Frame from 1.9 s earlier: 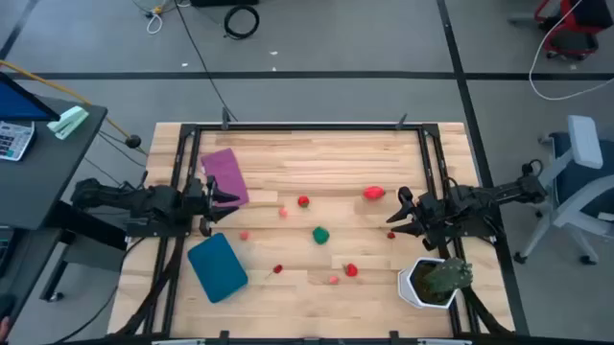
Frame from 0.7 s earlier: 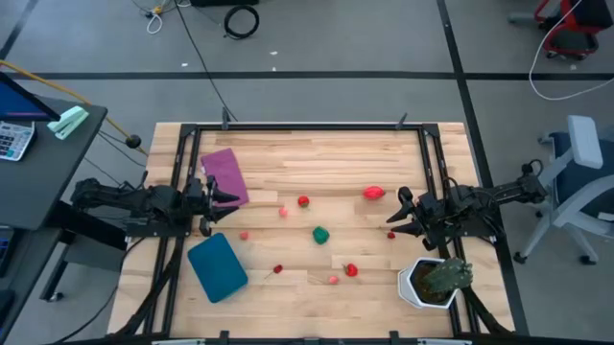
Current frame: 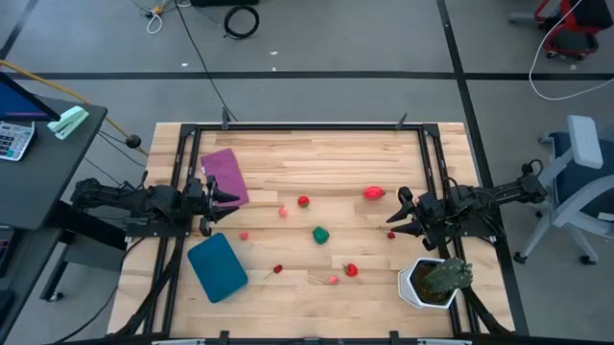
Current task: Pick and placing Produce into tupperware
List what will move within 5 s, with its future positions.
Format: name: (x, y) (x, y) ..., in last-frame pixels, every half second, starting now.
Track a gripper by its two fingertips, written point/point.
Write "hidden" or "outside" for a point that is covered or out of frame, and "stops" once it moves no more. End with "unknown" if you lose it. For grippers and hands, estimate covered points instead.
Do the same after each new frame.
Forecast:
robot's left gripper: (240, 199)/(239, 208) (240, 198)/(239, 207) (236, 194)/(236, 203) (225, 195)/(224, 205) (225, 190)/(226, 199) (226, 199)/(228, 208) (234, 204)/(237, 213) (240, 215)/(243, 224) (239, 227)/(240, 237) (241, 230)/(241, 239) (244, 236)/(244, 238)
robot's right gripper: (391, 230)/(387, 222) (391, 230)/(387, 222) (391, 230)/(387, 222) (389, 224)/(385, 216) (387, 217)/(384, 210) (389, 211)/(386, 204) (391, 202)/(389, 194) (384, 206)/(383, 197) (380, 209)/(379, 200) stops

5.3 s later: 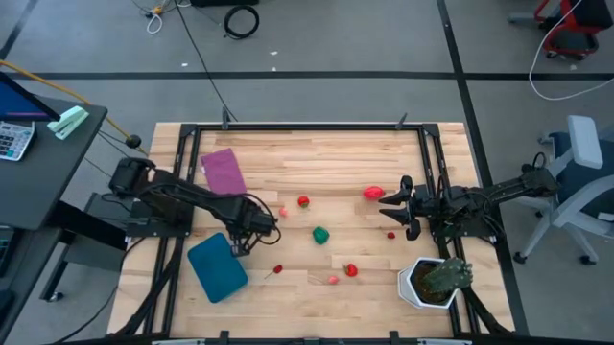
robot's left gripper: (239, 232)/(239, 232) (226, 230)/(226, 230) (223, 260)/(223, 260) (218, 247)/(219, 252) (219, 243)/(221, 254) (245, 230)/(247, 240) (252, 226)/(255, 235) (252, 230)/(255, 238) (252, 230)/(255, 238) (253, 230)/(255, 237) (258, 222)/(261, 226)
robot's right gripper: (379, 210)/(378, 201) (379, 211)/(378, 201) (379, 211)/(378, 202) (379, 211)/(378, 202) (380, 207)/(379, 198) (365, 209)/(366, 198) (369, 209)/(368, 197) (375, 202)/(375, 185) (374, 201)/(373, 185) (374, 201)/(375, 187) (362, 199)/(364, 186)

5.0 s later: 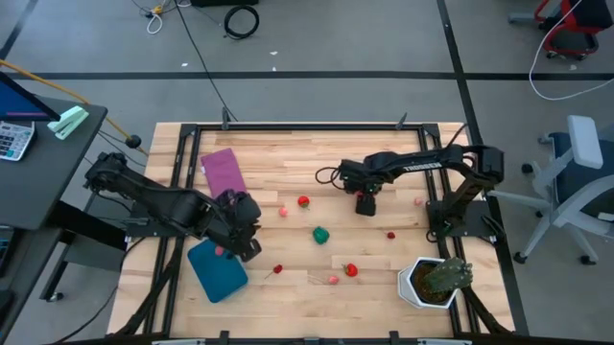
large pink-red oval fruit: (363, 191) (318, 197) (282, 221) (249, 249) (231, 268) (235, 271) (233, 275) (225, 276) (216, 277) stops
robot's left gripper: (258, 222)/(261, 226) (266, 196)/(267, 199) (261, 156)/(261, 158) (261, 155)/(261, 155) (261, 156)/(262, 156) (261, 155)/(262, 157) (261, 155)/(262, 157) (258, 157)/(259, 158) (250, 182)/(253, 187) (243, 197)/(247, 203) (277, 209)/(280, 215)
robot's right gripper: (362, 199)/(364, 186) (314, 203)/(313, 189) (273, 244)/(269, 228) (239, 264)/(235, 247) (226, 279)/(222, 263) (233, 280)/(229, 265) (238, 286)/(233, 268) (241, 280)/(234, 261) (302, 261)/(297, 245) (342, 209)/(344, 193) (368, 168)/(376, 153)

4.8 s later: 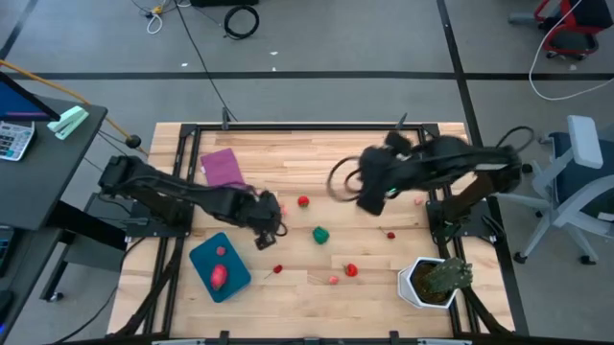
pink cherry: (282, 212) (282, 212) hidden hidden hidden hidden hidden hidden hidden (232, 278) (232, 278)
robot's left gripper: (269, 216)/(271, 221) (279, 205)/(283, 213) (279, 206)/(283, 213) (286, 212)/(289, 218) (283, 218)/(284, 220) (241, 259)/(241, 261) (232, 270)/(233, 272) (236, 272)/(237, 278) (230, 272)/(234, 284) (266, 259)/(269, 269) (271, 261)/(273, 271)
robot's right gripper: (359, 177)/(366, 162) (368, 166)/(375, 152) (358, 172)/(365, 157) stops

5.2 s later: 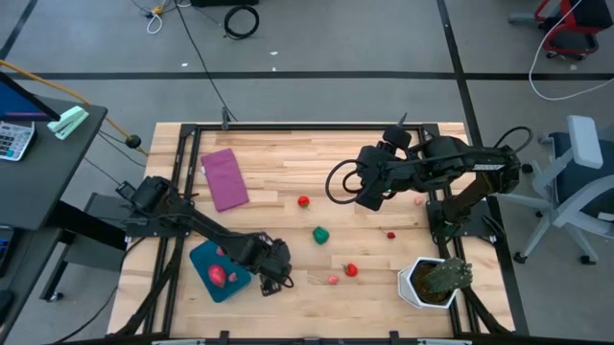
pink cherry: (221, 250) (221, 250) (221, 250) (221, 250) (221, 250) (221, 250) hidden hidden hidden (245, 240) (245, 240)
large pink-red oval fruit: (217, 276) (217, 276) (215, 276) hidden hidden hidden hidden (226, 273) (243, 264) (257, 257) (259, 258)
pink cherry: (232, 278) (232, 278) (232, 278) hidden hidden hidden hidden hidden hidden hidden (271, 257)
teal rectangular tupperware: (220, 267) (220, 267) (220, 267) (220, 267) (220, 267) (220, 267) (222, 267) (230, 264) (245, 255) (255, 248) (256, 248)
robot's left gripper: (272, 262)/(275, 272) (277, 263)/(279, 272) (273, 265)/(273, 266) (241, 253)/(242, 254) (234, 280)/(235, 281) (236, 274)/(237, 277) (239, 266)/(241, 274) (253, 264)/(255, 274) (278, 243)/(279, 252) (273, 228)/(273, 236) (271, 191)/(272, 199)
robot's right gripper: (358, 170)/(364, 155) (358, 170)/(364, 155) (357, 170)/(364, 155) (357, 168)/(364, 153) (357, 168)/(364, 153) (356, 168)/(364, 154) (356, 169)/(364, 154) (356, 168)/(364, 154) (356, 169)/(364, 154) (350, 187)/(355, 171) (316, 231)/(316, 217)

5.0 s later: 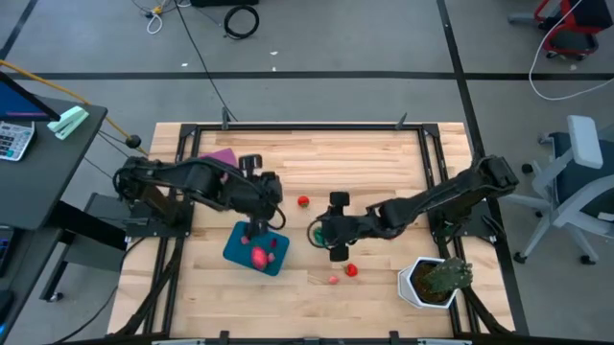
robot's left gripper: (271, 191)/(272, 199) (273, 176)/(274, 183) (274, 166)/(274, 172) stops
robot's right gripper: (316, 231)/(316, 217) (312, 210)/(316, 199) (305, 212)/(309, 202) (302, 210)/(306, 199) (306, 209)/(307, 199) (306, 209)/(304, 194) (301, 206)/(299, 190) (297, 207)/(295, 191) (294, 206)/(292, 190) (288, 203)/(287, 187) (300, 211)/(297, 195)

